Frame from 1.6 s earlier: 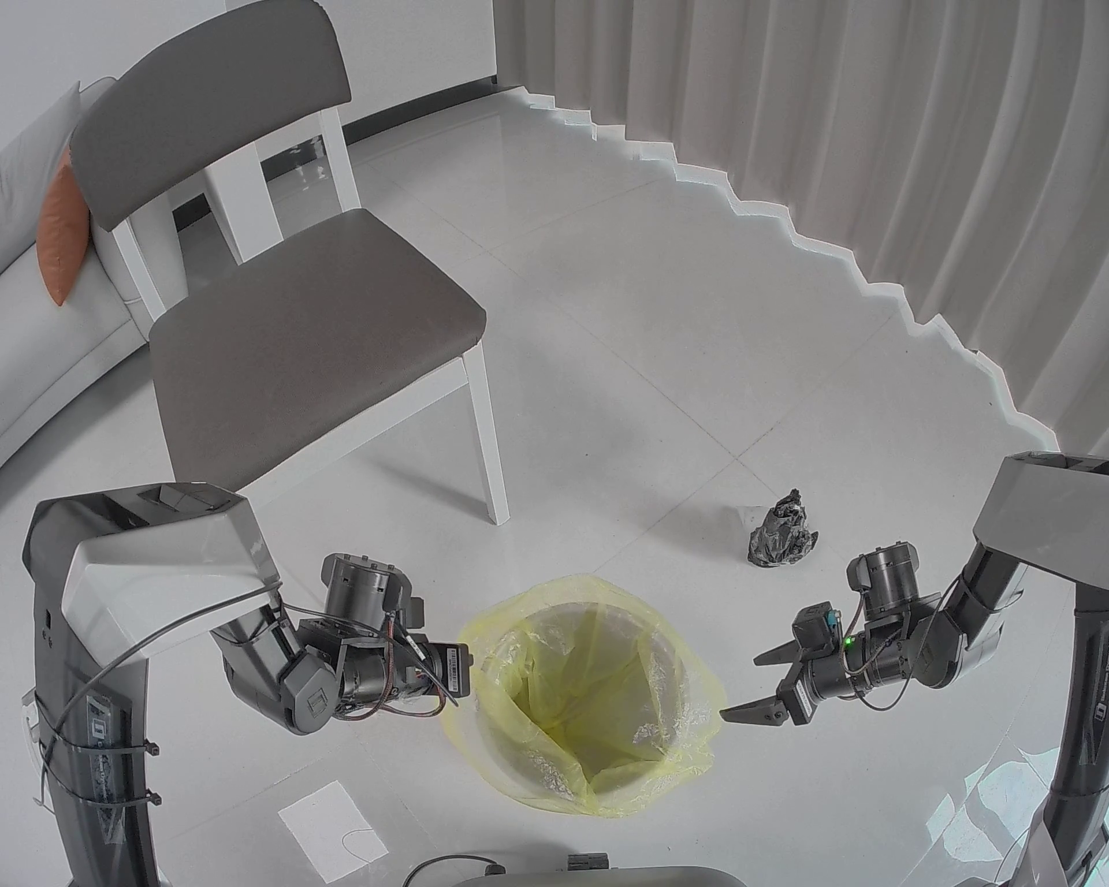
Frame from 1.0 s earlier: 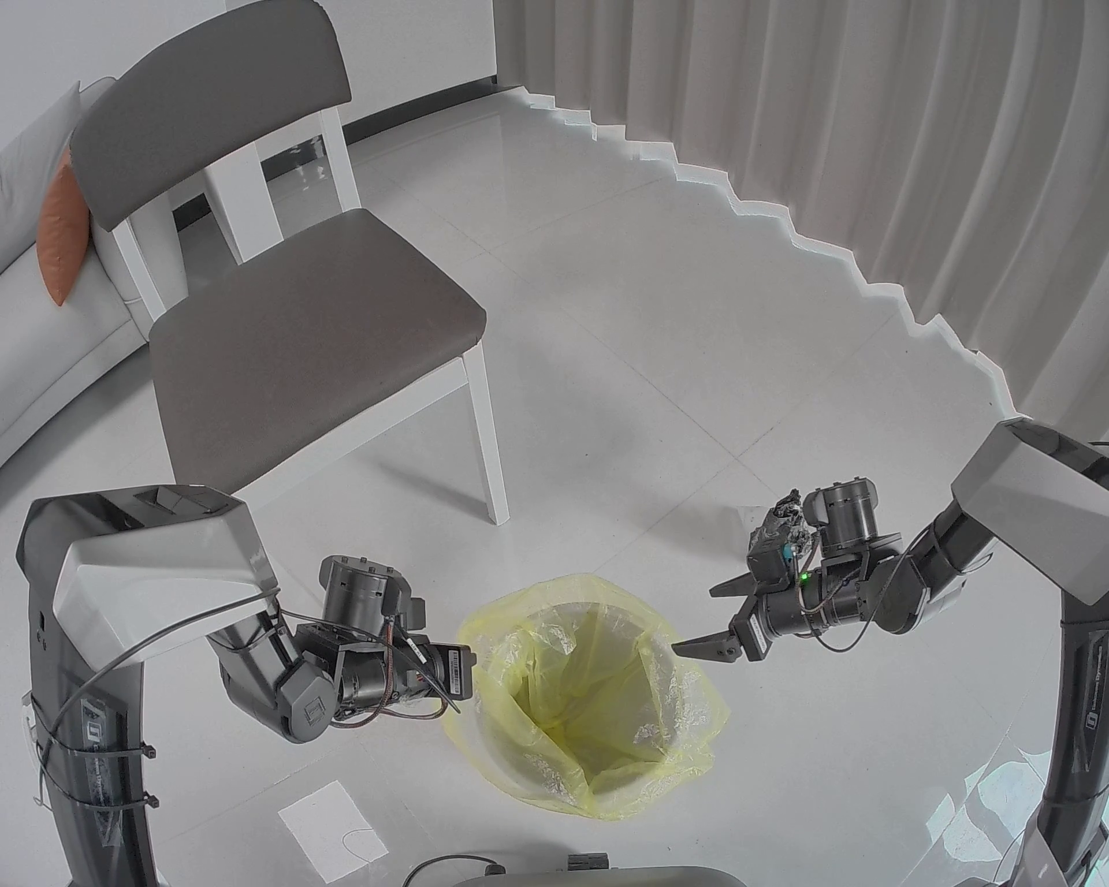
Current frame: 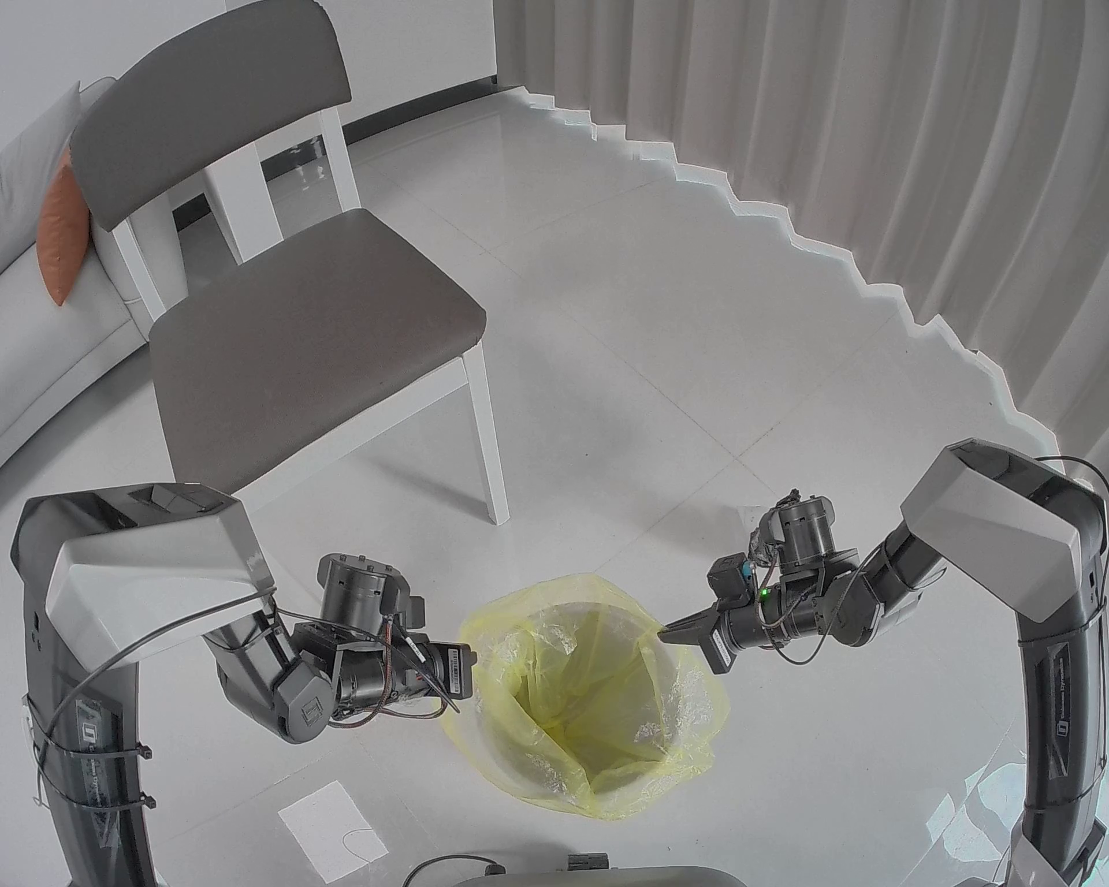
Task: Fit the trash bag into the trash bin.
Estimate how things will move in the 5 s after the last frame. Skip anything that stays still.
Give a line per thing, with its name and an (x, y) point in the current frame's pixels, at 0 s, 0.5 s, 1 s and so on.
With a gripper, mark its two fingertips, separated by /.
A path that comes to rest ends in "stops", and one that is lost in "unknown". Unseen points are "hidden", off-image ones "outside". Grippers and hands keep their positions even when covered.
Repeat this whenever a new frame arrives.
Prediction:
robot's left gripper: (472, 661)/(476, 661) (470, 668)/(474, 669) (474, 672)/(477, 672) (472, 673)/(476, 674) (471, 671)/(475, 672) (470, 674)/(474, 675) (474, 680)/(477, 680) (459, 678)/(488, 680) (426, 676)/(494, 680) (408, 672)/(477, 675) (418, 663)/(486, 666)
robot's right gripper: (661, 635)/(663, 633) (671, 642)/(673, 640) (682, 638)/(684, 636) (683, 638)/(685, 635) (681, 628)/(683, 625) (671, 644)/(673, 642) (672, 653)/(674, 651) (696, 657)/(697, 655) (689, 669)/(723, 626) (725, 645)/(761, 607) (722, 598)/(759, 565)

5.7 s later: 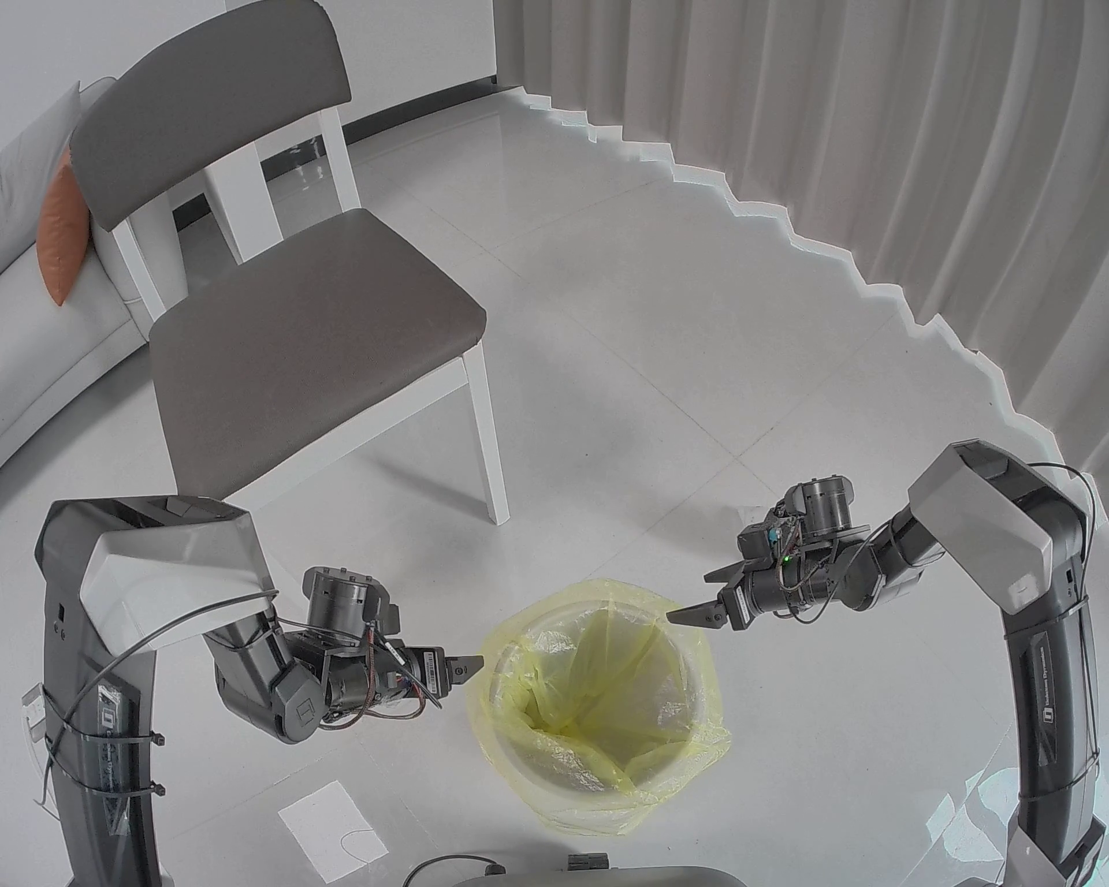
robot's left gripper: (411, 662)/(481, 666) (404, 655)/(476, 658) (391, 645)/(465, 648) (435, 672)/(522, 698) (540, 708)/(626, 747) (572, 744)/(649, 781) (542, 804)/(616, 847) (534, 819)/(609, 864) (582, 776)/(661, 820) (618, 815)/(691, 854) (631, 815)/(707, 855)
robot's right gripper: (670, 614)/(706, 579) (667, 620)/(704, 593) (701, 605)/(740, 579) (809, 575)/(848, 544) (884, 568)/(924, 533) (888, 578)/(926, 540) (886, 587)/(922, 547) (887, 589)/(923, 549) (886, 592)/(922, 554) (882, 598)/(918, 560) (880, 606)/(915, 570)

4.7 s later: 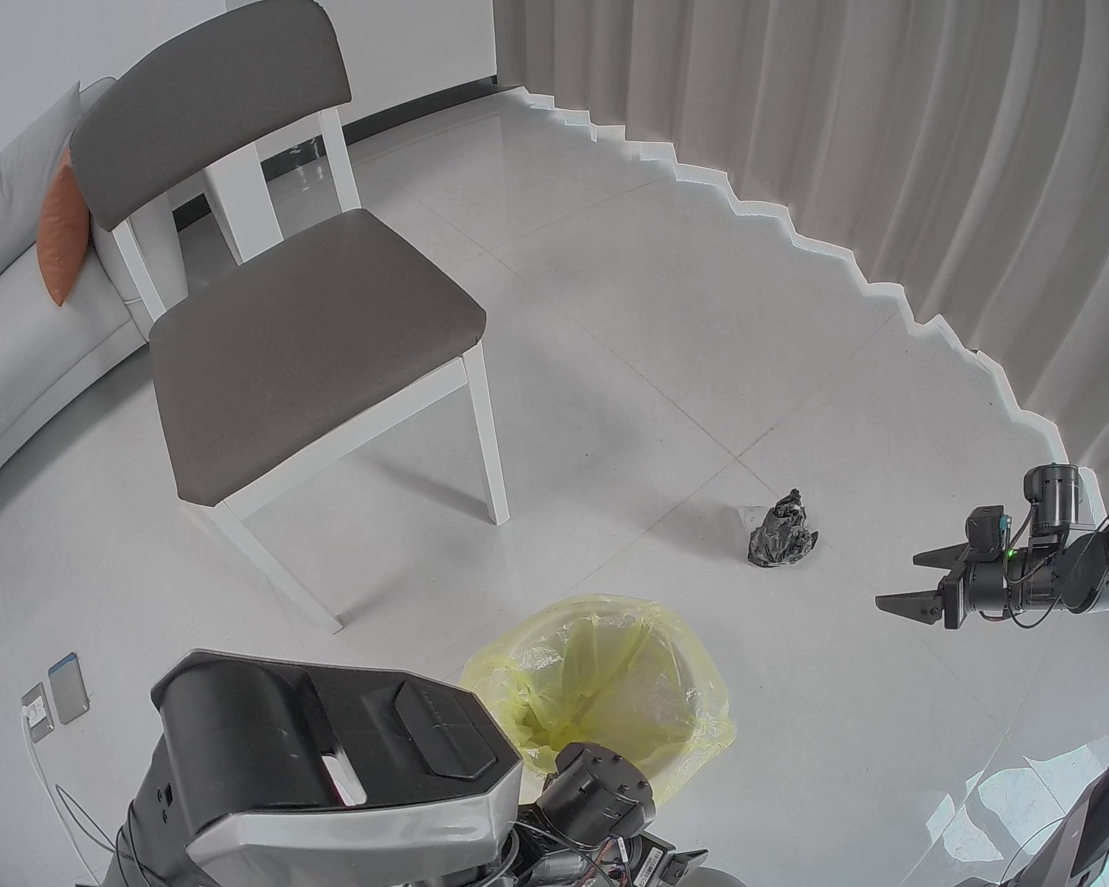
yellow trash bag: (596, 712) (596, 710) (596, 710) (596, 710) (596, 710) (596, 710) (596, 710) (598, 712) (617, 726) (648, 748) (653, 750)
white round trash bin: (594, 705) (594, 705) (594, 705) (594, 705) (594, 705) (594, 705) (594, 705) (596, 706) (617, 722) (649, 745) (655, 747)
crumpled black and white plastic trash: (778, 530) (778, 530) (778, 530) (778, 530) (778, 530) (778, 530) (778, 530) (779, 532) (794, 543) (818, 558) (821, 560)
robot's left gripper: (626, 819)/(700, 858) (626, 817)/(703, 857) (654, 808)/(732, 844) (672, 785)/(745, 825) (680, 784)/(759, 820) (654, 734)/(744, 769) (613, 678)/(712, 704) (539, 638)/(635, 656) (509, 637)/(597, 670) (521, 628)/(611, 650) (543, 585)/(637, 599)
robot's right gripper: (881, 599)/(917, 562) (880, 605)/(915, 569) (888, 592)/(924, 556) (898, 589)/(933, 555) (908, 581)/(943, 550) (912, 527)/(949, 504) (890, 510)/(937, 491) (846, 499)/(899, 482) (847, 509)/(900, 492) (851, 521)/(903, 506) (863, 514)/(913, 502)

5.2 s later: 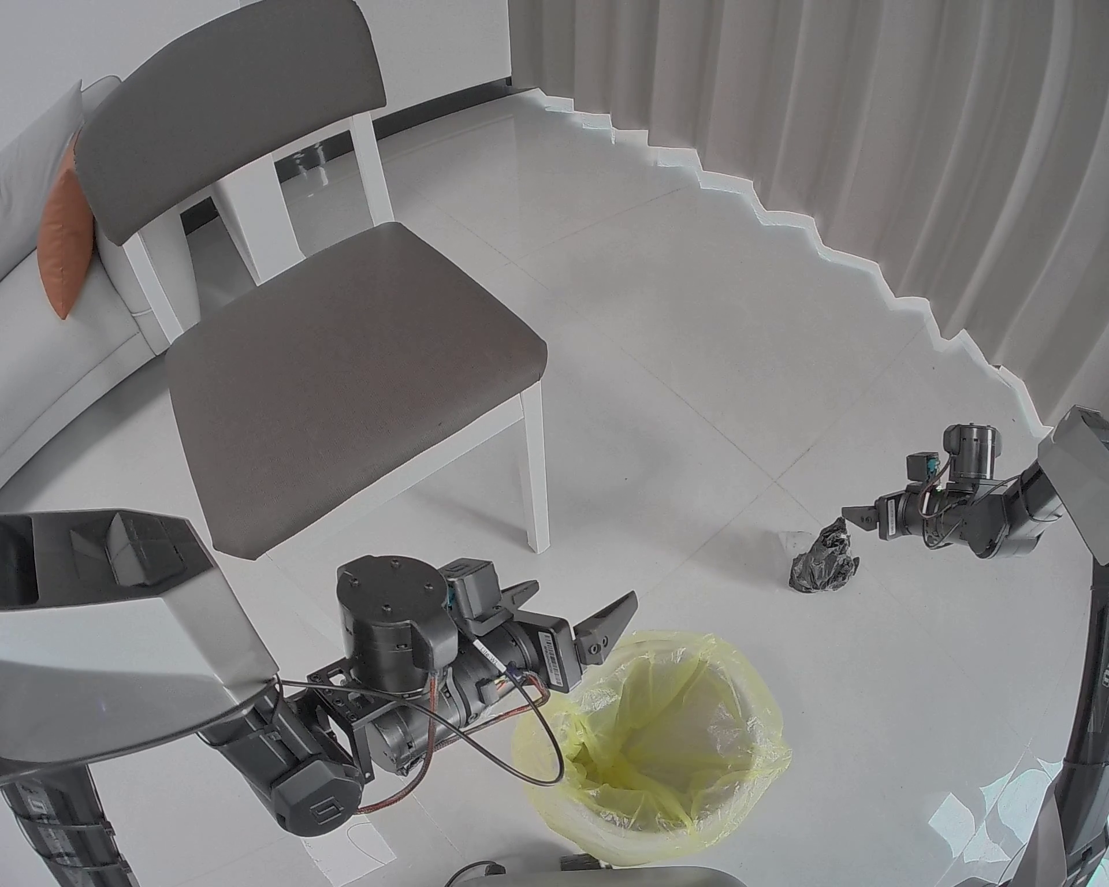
crumpled black and white plastic trash: (821, 560) (830, 563) (834, 565) (831, 568) (827, 573) (823, 578) (816, 570) (775, 578) (707, 686) (682, 717) (694, 737)
robot's left gripper: (538, 590)/(632, 605) (555, 613)/(657, 626) (495, 611)/(599, 621) (479, 588)/(583, 598) (487, 573)/(592, 584) (487, 562)/(592, 573) (474, 558)/(584, 579) (435, 567)/(535, 597) (392, 580)/(485, 611) (396, 570)/(487, 598) (403, 572)/(493, 599)
robot's right gripper: (851, 510)/(902, 498) (870, 523)/(919, 513) (856, 499)/(906, 489) (834, 524)/(881, 514) (824, 543)/(870, 537) (839, 554)/(841, 554) (842, 540)/(845, 539) (795, 550)/(798, 548) (740, 666)/(743, 661) (712, 716)/(715, 712) (714, 722)/(717, 718)

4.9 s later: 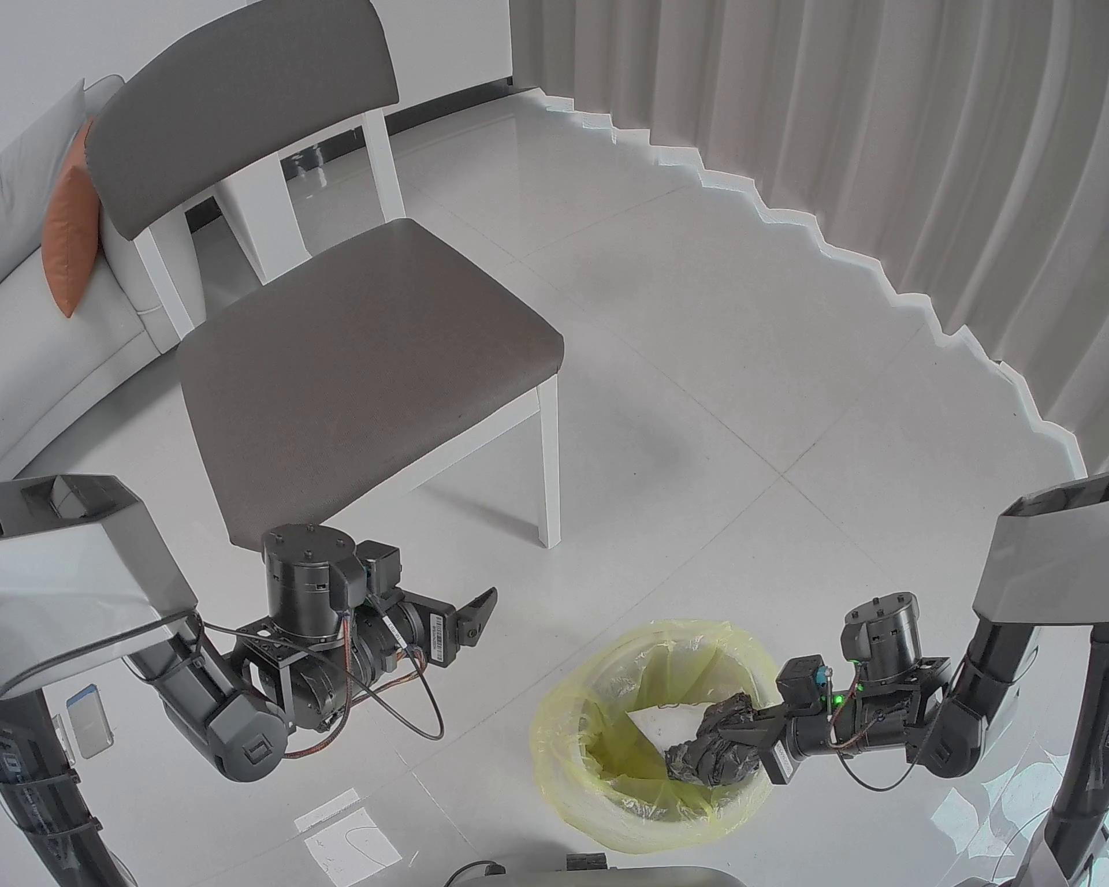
crumpled black and white plastic trash: (698, 738) (677, 733) (686, 738) (672, 733) stops
robot's left gripper: (403, 572)/(492, 599) (400, 576)/(488, 602) (402, 574)/(490, 599) (403, 572)/(489, 596) (402, 575)/(489, 600) (411, 588)/(497, 623) (351, 601)/(437, 648) (234, 617)/(320, 671) (92, 641)/(163, 703) (76, 725)/(151, 781) (69, 740)/(150, 796)
robot's right gripper: (723, 730)/(726, 726) (687, 722)/(690, 718) (698, 731)/(700, 727) (673, 705)/(679, 697) (660, 727)/(701, 671) (714, 673)/(763, 611) (871, 568)/(935, 518) (1035, 611)/(1087, 558) (1057, 730)/outside (1035, 762)/(1092, 702) (1050, 741)/outside

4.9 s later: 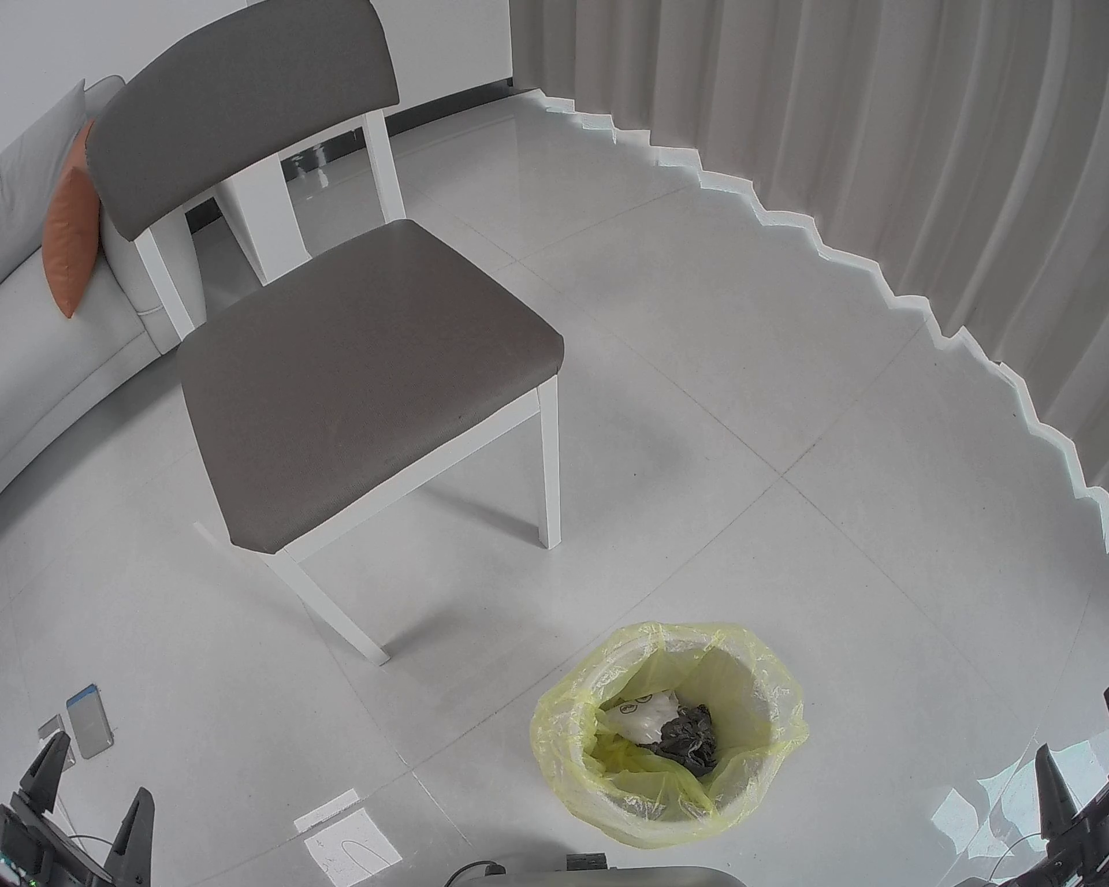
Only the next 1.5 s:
robot's left gripper: (72, 740)/(152, 797) (64, 739)/(145, 795) (53, 739)/(133, 783) (53, 743)/(131, 781)

